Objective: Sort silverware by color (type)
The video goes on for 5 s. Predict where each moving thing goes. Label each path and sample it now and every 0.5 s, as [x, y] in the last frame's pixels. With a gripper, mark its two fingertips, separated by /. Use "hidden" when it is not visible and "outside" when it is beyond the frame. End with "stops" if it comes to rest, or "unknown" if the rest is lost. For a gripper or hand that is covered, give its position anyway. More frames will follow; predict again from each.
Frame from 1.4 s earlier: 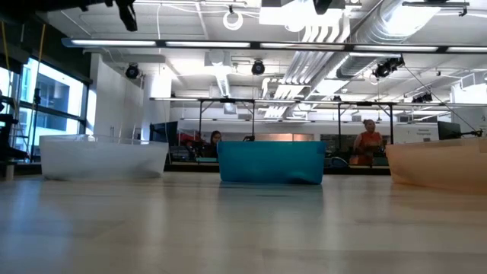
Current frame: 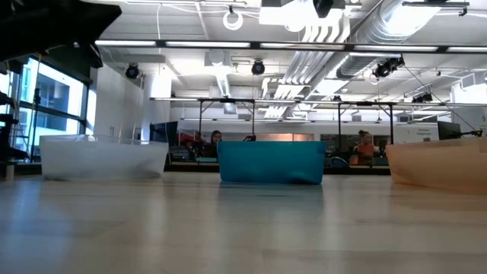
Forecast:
robot's left gripper: [124, 12]/[124, 12] [122, 22]/[122, 22] [122, 61]/[122, 61] stops
robot's right gripper: outside outside outside outside outside outside [381, 4]/[381, 4] [393, 10]/[393, 10] [393, 13]/[393, 13] [388, 40]/[388, 40] [383, 70]/[383, 70]

